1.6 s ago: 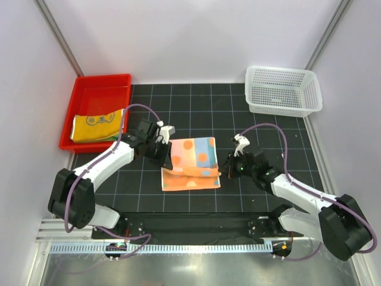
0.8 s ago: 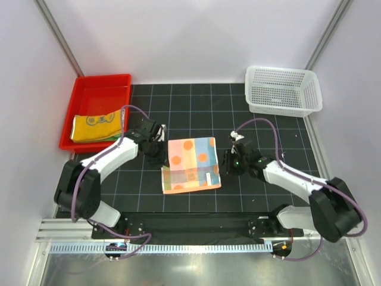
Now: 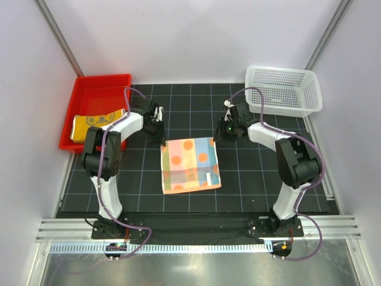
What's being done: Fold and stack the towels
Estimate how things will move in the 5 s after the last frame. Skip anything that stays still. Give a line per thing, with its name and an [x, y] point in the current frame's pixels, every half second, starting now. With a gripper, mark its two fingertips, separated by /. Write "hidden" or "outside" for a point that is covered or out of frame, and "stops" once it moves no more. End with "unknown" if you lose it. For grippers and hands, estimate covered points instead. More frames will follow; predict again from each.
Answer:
robot's left gripper: [161, 145]/[165, 145] [164, 142]/[164, 142] [160, 139]/[166, 139] [163, 139]/[163, 139] [166, 135]/[166, 135] [166, 135]/[166, 135] [167, 134]/[167, 134] [167, 134]/[167, 134] [168, 134]/[168, 134] [164, 129]/[171, 128] [170, 125]/[175, 125]
robot's right gripper: [214, 140]/[219, 140] [213, 140]/[214, 141] [213, 140]/[214, 140] [214, 140]/[214, 140] [216, 144]/[225, 147] [215, 165]/[224, 172] [213, 174]/[219, 179] [215, 181]/[218, 183] [220, 182]/[222, 183] [205, 159]/[215, 161] [215, 136]/[221, 136]

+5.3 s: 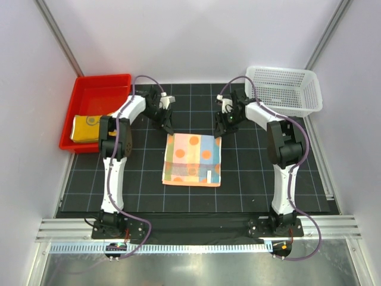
multicolored towel with orange dots: [192, 160] [192, 160] [194, 154] [198, 135] [203, 135] [204, 151] [195, 148] [195, 147] [194, 148] [192, 153] [192, 156]
robot's left gripper: [169, 134]/[174, 134] [168, 135]/[172, 135] [171, 134]/[171, 134] [171, 123]/[171, 123] [167, 104]/[167, 104] [172, 125]/[172, 125] [174, 119]/[174, 119] [172, 123]/[172, 123] [170, 123]/[170, 123] [168, 134]/[168, 134] [167, 143]/[167, 143]
robot's right gripper: [216, 137]/[222, 136] [217, 140]/[222, 139] [218, 139]/[220, 138] [223, 125]/[223, 125] [233, 104]/[233, 104] [236, 128]/[236, 128] [222, 135]/[222, 135] [226, 126]/[226, 125] [225, 133]/[225, 133] [222, 143]/[222, 143] [222, 156]/[222, 156]

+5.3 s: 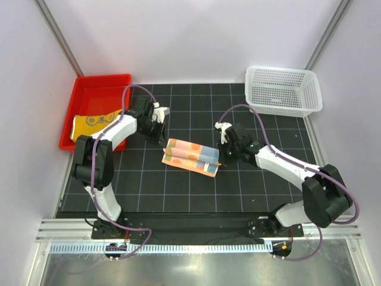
multicolored towel with orange dots: [192, 157] [191, 158] [191, 159] [191, 159] [193, 160] [197, 162] stops
robot's left gripper: [166, 146]/[166, 146] [163, 147]/[165, 148] [165, 140]/[169, 140] [164, 152]/[169, 151] [160, 151]/[168, 150] [167, 169]/[172, 168] [167, 170]/[175, 167] [170, 172]/[176, 169] [171, 174]/[175, 172] [174, 171]/[174, 171] [170, 168]/[170, 168]
robot's right gripper: [220, 161]/[220, 161] [217, 169]/[219, 168] [210, 171]/[214, 171] [212, 166]/[218, 167] [214, 163]/[225, 167] [226, 160]/[233, 164] [226, 159]/[234, 164] [228, 166]/[235, 171] [228, 165]/[232, 169] [229, 167]/[229, 167] [226, 163]/[226, 163]

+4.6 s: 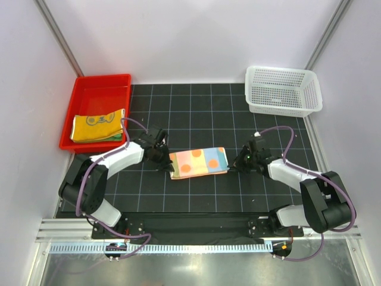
multicolored towel with orange dots: [199, 163] [195, 164] [194, 166] [192, 169] [192, 169] [192, 169] [192, 169] [188, 164] [177, 149] [136, 130] [125, 123]
robot's left gripper: [173, 170]/[173, 170] [168, 172]/[168, 172] [167, 171]/[167, 171] [164, 177]/[164, 177] [161, 164]/[168, 162] [160, 172]/[170, 171] [164, 172]/[171, 171] [168, 171]/[169, 171] [156, 141]/[157, 141] [116, 121]/[116, 121] [90, 115]/[90, 115]
robot's right gripper: [229, 166]/[229, 166] [226, 169]/[226, 169] [224, 171]/[224, 171] [220, 179]/[221, 180] [219, 165]/[222, 166] [213, 175]/[215, 177] [212, 175]/[215, 176] [211, 174]/[216, 176] [208, 158]/[221, 162] [209, 159]/[224, 163] [211, 155]/[225, 160]

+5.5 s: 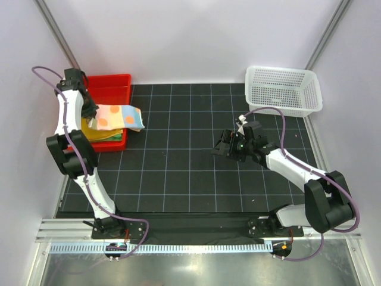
multicolored towel with orange dots: [116, 117] [113, 104] [111, 106] [107, 116] [102, 120] [99, 122] stops
robot's left gripper: [93, 118]/[93, 117] [94, 98]/[94, 98] [92, 102]/[92, 102] [87, 119]/[87, 119] [81, 126]/[81, 126] [73, 127]/[83, 122] [110, 113]/[120, 108] [116, 115]/[124, 113] [121, 122]/[124, 121] [115, 126]/[125, 123] [147, 118]/[165, 116]
robot's right gripper: [211, 153]/[226, 157] [211, 152]/[226, 157] [211, 153]/[226, 158] [209, 154]/[224, 159] [208, 155]/[222, 160] [207, 154]/[222, 159] [209, 152]/[224, 157] [210, 153]/[225, 158] [210, 152]/[226, 157] [212, 151]/[228, 156] [222, 134]/[240, 139]

